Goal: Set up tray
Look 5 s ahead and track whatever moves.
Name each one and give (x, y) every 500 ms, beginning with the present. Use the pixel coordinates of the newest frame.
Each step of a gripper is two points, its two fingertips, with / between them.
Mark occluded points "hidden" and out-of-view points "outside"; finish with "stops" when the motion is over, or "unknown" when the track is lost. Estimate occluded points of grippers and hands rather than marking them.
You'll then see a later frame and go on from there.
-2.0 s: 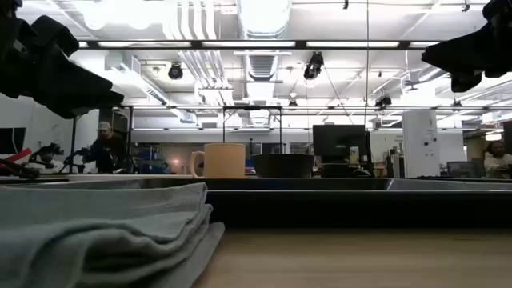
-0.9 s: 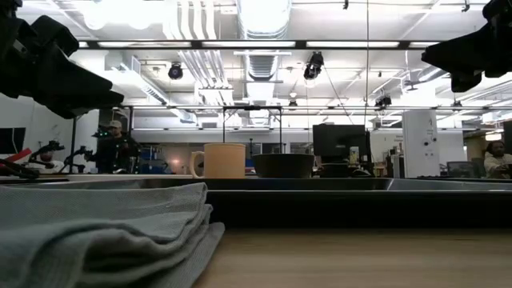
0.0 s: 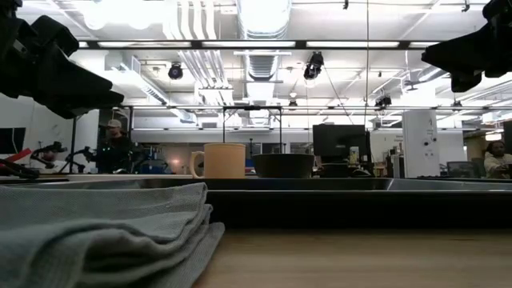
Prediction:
robot's left gripper: (118, 103)/(111, 96) (118, 103)/(111, 96) (118, 103)/(111, 96) (118, 103)/(111, 96) (118, 103)/(111, 96) (122, 102)/(118, 95) (123, 101)/(119, 94) (137, 55)/(132, 46) (188, 60)/(181, 59) (213, 122)/(204, 122) (221, 142)/(213, 144)
robot's right gripper: (424, 53)/(421, 57) (424, 53)/(421, 57) (424, 53)/(421, 57) (424, 53)/(421, 57) (424, 53)/(421, 57) (424, 53)/(421, 57) (424, 47)/(421, 51) (424, 47)/(421, 51) (425, 47)/(421, 53) (431, 70)/(426, 75) (430, 90)/(426, 95)

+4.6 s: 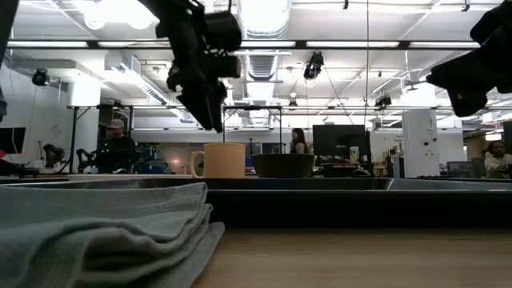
peach mug: (222, 162) (221, 162) (221, 162) (220, 162) (221, 150) (206, 145) (179, 151) (161, 156) (166, 159) stops
robot's left gripper: (214, 129)/(206, 129) (221, 142)/(214, 144) (219, 152)/(220, 152) (225, 151)/(227, 152) (231, 137)/(231, 137) (222, 105)/(222, 105) (181, 122)/(181, 122) (180, 133)/(180, 133) (184, 139)/(184, 139) (183, 138)/(186, 137) (156, 79)/(156, 79)
robot's right gripper: (431, 77)/(426, 82) (430, 88)/(426, 93) (429, 86)/(425, 91) (429, 82)/(424, 87) (429, 82)/(424, 87) (426, 84)/(422, 88) (422, 92)/(419, 95) (420, 91)/(418, 95) (419, 91)/(417, 95) (419, 91)/(417, 95) (420, 96)/(417, 99)

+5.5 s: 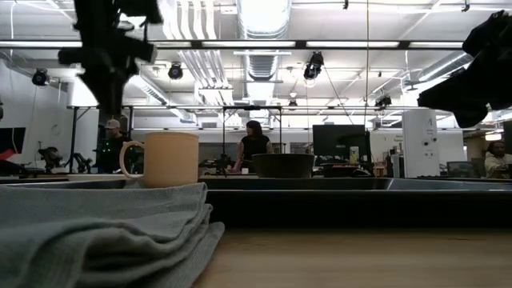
white plate: (120, 178) (120, 178) (120, 178) (120, 178) (120, 178) (117, 169) (143, 120) (191, 89) (239, 84) (277, 90) (276, 142)
robot's left gripper: (115, 114)/(110, 115) (96, 152)/(91, 153) (110, 164)/(105, 166) (114, 173)/(109, 174) (113, 182)/(110, 183) (113, 173)/(113, 173) (133, 99)/(133, 99) (181, 42)/(181, 42) (232, 44)/(232, 44) (232, 76)/(232, 76) (229, 139)/(229, 139)
robot's right gripper: (419, 97)/(417, 101) (423, 90)/(417, 98) (423, 87)/(416, 97) (423, 87)/(417, 97) (423, 87)/(417, 97) (425, 87)/(418, 96) (424, 86)/(418, 96) (400, 41)/(396, 58) (366, 68)/(372, 75) (335, 69)/(341, 74) (334, 62)/(340, 68)

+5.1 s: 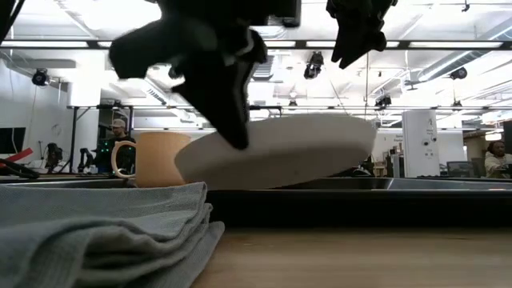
white plate: (276, 152) (272, 163) (269, 174) (266, 182) stops
dark bowl: hidden hidden hidden (283, 167) (283, 167) (282, 167) (287, 144) (288, 91) (273, 132) (267, 148) (264, 150)
robot's left gripper: (239, 137)/(239, 137) (227, 172)/(227, 172) (243, 156)/(238, 161) outside outside outside outside outside outside (176, 7)/(175, 4) (176, 6)/(175, 3)
robot's right gripper: (334, 62)/(340, 69) (332, 65)/(338, 71) (325, 73)/(332, 79) (307, 118)/(317, 122) (295, 153)/(306, 155) (296, 163)/(307, 164) (307, 143)/(307, 143) (299, 90)/(299, 90) (285, 147)/(286, 147) (276, 146)/(278, 148) (316, 104)/(319, 108)

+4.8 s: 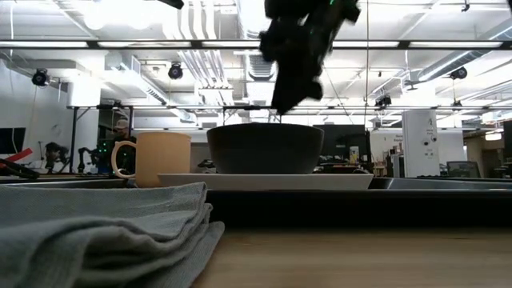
white plate: (266, 182) (264, 182) (262, 182) (249, 182) stops
dark bowl: (265, 150) (264, 150) (263, 150) (251, 150) stops
robot's left gripper: (177, 5)/(175, 2) (176, 6)/(175, 3) (177, 5)/(175, 3) (176, 5)/(175, 3) (167, 17)/(167, 12) (77, 17)/(77, 6) outside outside outside outside outside
robot's right gripper: (279, 103)/(282, 110) (366, 154)/(368, 156) (372, 189)/(374, 190) (355, 187)/(357, 188) (361, 129)/(363, 135) (370, 94)/(373, 100) (359, 99)/(362, 96) (363, 104)/(362, 96) (377, 120)/(371, 109) stops

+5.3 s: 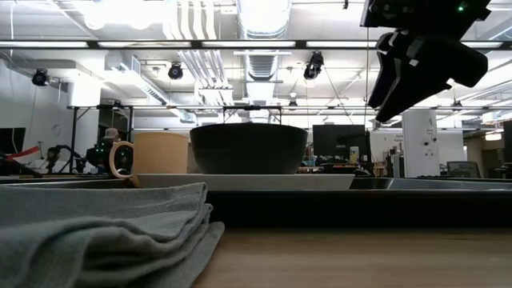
gray cloth napkin: (100, 234) (100, 234) (100, 234) (100, 234) (100, 234) (113, 236) (82, 215) (86, 150) (202, 54) (223, 62) (243, 70)
robot's left gripper: outside outside outside outside outside outside outside outside outside outside (225, 5)/(225, 5)
robot's right gripper: (379, 119)/(371, 107) (380, 120)/(372, 108) (383, 124)/(374, 111) (390, 133)/(380, 119) (392, 133)/(381, 120) (387, 126)/(377, 115) (392, 122)/(371, 117) (378, 55)/(355, 61) outside/(373, 15) outside/(360, 7) (317, 0)/(318, 13)

